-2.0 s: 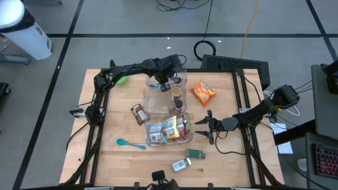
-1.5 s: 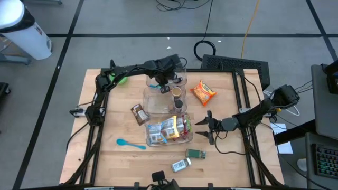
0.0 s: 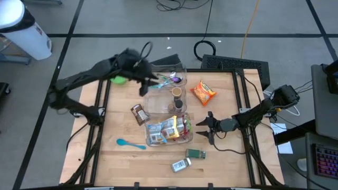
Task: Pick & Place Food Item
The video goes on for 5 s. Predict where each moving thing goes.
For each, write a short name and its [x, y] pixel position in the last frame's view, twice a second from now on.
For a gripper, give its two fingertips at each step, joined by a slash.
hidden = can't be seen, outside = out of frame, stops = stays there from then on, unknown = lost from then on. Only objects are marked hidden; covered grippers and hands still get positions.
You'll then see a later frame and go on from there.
robot's left gripper: [159, 79]/[160, 83] [148, 99]/[148, 103] [145, 102]/[145, 107] [145, 102]/[145, 106] [145, 102]/[145, 107] [145, 102]/[145, 107] [145, 102]/[145, 107] [145, 102]/[145, 107] [145, 102]/[145, 106] [145, 102]/[145, 106] [146, 111]/[145, 115]
robot's right gripper: [196, 132]/[196, 125] [195, 130]/[196, 123] [194, 123]/[196, 117] [193, 117]/[196, 110] [193, 117]/[196, 111] [193, 116]/[196, 110] [193, 115]/[196, 108] [193, 114]/[196, 108] [193, 112]/[196, 106] stops

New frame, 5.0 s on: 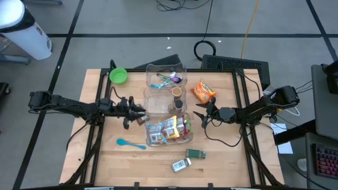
brown spice container with orange label: [140, 115] [140, 115] [140, 115] [140, 115] [140, 115] [140, 115] [140, 115] [140, 115] [140, 116] [139, 110] [135, 97]
robot's left gripper: [146, 111]/[145, 115] [146, 111]/[145, 115] [142, 110]/[142, 114] [133, 108]/[135, 112] [132, 105]/[134, 108] [133, 105]/[135, 109] [135, 107]/[137, 109] [138, 107]/[138, 107] [139, 108]/[139, 108] [137, 103]/[137, 103] [132, 92]/[132, 92]

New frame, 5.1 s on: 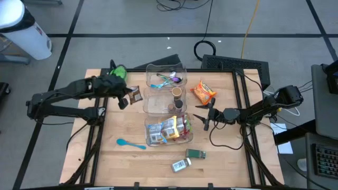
brown spice container with orange label: [135, 94] [133, 103] [131, 112] [130, 117] stops
robot's left gripper: [133, 91]/[133, 91] [135, 90]/[135, 90] [128, 89]/[129, 90] [127, 115]/[128, 115] [131, 133]/[131, 133] [134, 134]/[134, 134] [131, 131]/[131, 132] [127, 126]/[130, 132] [123, 123]/[128, 130] [125, 124]/[130, 130] [125, 120]/[129, 125]
robot's right gripper: [193, 114]/[195, 107] [189, 120]/[190, 112] [189, 120]/[190, 112] stops

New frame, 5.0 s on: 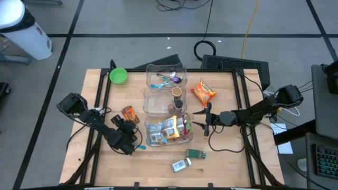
brown spice container with orange label: [130, 116] [130, 113] [129, 114] [127, 116] [129, 111] [140, 103] [144, 97] [149, 92] [152, 88] [153, 92] [154, 92]
robot's left gripper: [125, 120]/[129, 125] [126, 121]/[127, 122] [126, 122]/[126, 122] [121, 116]/[121, 116] [127, 111]/[127, 111] [133, 100]/[133, 100] [144, 89]/[144, 89] [148, 85]/[148, 85] [148, 84]/[148, 84] [150, 85]/[150, 85] [151, 86]/[151, 86]
robot's right gripper: [192, 121]/[193, 114] [192, 121]/[193, 114] [192, 121]/[193, 114] [192, 121]/[193, 114] [192, 121]/[193, 114] [192, 121]/[192, 114] [191, 121]/[192, 114] [191, 118]/[192, 111] [191, 111]/[193, 103] [192, 106]/[194, 99] [192, 105]/[195, 98]

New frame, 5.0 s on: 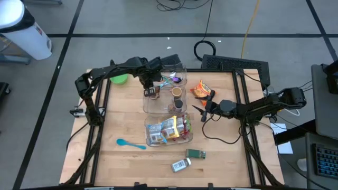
robot's left gripper: [151, 86]/[151, 86] [150, 85]/[151, 88] [145, 81]/[146, 87] [150, 87]/[149, 94] [151, 83]/[152, 91] [148, 72]/[151, 79] [148, 70]/[151, 77] [150, 71]/[152, 79] [151, 73]/[153, 80] stops
robot's right gripper: [192, 105]/[195, 98] [192, 105]/[195, 98] [192, 103]/[195, 96] [193, 99]/[197, 93] [193, 89]/[196, 82] [191, 89]/[193, 82] [207, 90]/[211, 86] [209, 99]/[214, 98] [210, 99]/[215, 99] [212, 98]/[217, 99] [210, 96]/[215, 96]

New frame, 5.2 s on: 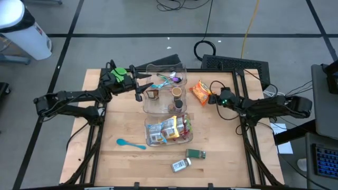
robot's left gripper: [152, 75]/[153, 83] [152, 75]/[153, 83] [152, 75]/[153, 83] [153, 77]/[154, 84] [162, 75]/[163, 83] [180, 76]/[179, 84] [194, 82]/[192, 88] [196, 84]/[194, 90] [196, 84]/[194, 90] [195, 86]/[195, 86] [193, 84]/[193, 84]
robot's right gripper: [209, 95]/[213, 96] [209, 94]/[210, 94] [205, 90]/[205, 90] [207, 87]/[207, 87] [204, 84]/[204, 84] [202, 87]/[202, 87] [201, 88]/[201, 88] [200, 89]/[200, 89] [199, 87]/[199, 87] [199, 88]/[199, 88] [199, 88]/[200, 84]

